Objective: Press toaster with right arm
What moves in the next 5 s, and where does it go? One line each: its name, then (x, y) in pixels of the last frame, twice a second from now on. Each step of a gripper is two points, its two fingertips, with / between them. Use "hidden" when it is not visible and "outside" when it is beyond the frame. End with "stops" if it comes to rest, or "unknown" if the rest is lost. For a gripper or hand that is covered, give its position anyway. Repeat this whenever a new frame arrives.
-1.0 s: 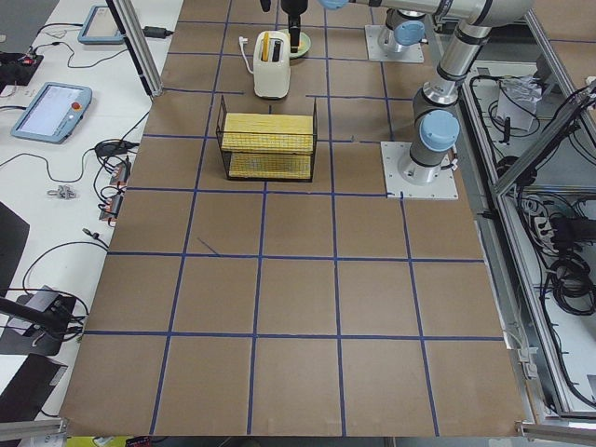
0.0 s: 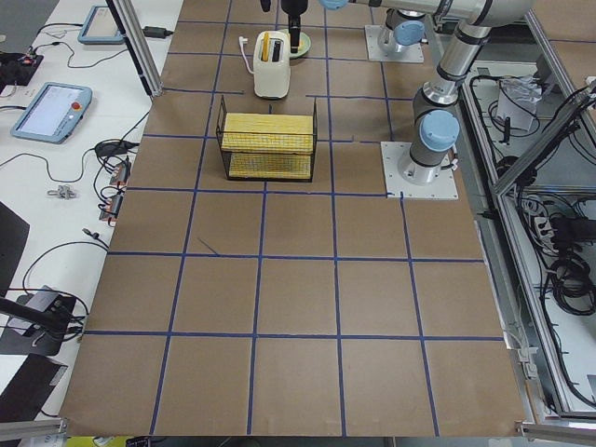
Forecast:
left gripper: (264, 11)/(268, 11) (264, 11)/(268, 11) (264, 11)/(268, 11) (264, 12)/(268, 12) (265, 13)/(268, 13) (267, 21)/(270, 21) (268, 28)/(272, 28) (269, 32)/(273, 32) (270, 35)/(274, 35) (271, 39)/(275, 39) (272, 41)/(275, 41)

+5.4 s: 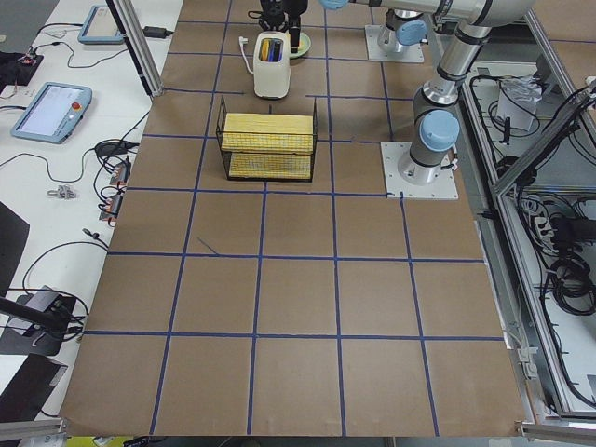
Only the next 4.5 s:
left gripper: (272, 43)/(276, 43) (272, 43)/(276, 43) (272, 44)/(276, 44) (272, 45)/(276, 45) (272, 43)/(276, 43) (272, 29)/(276, 29) (271, 18)/(275, 18) (266, 13)/(270, 13) stops

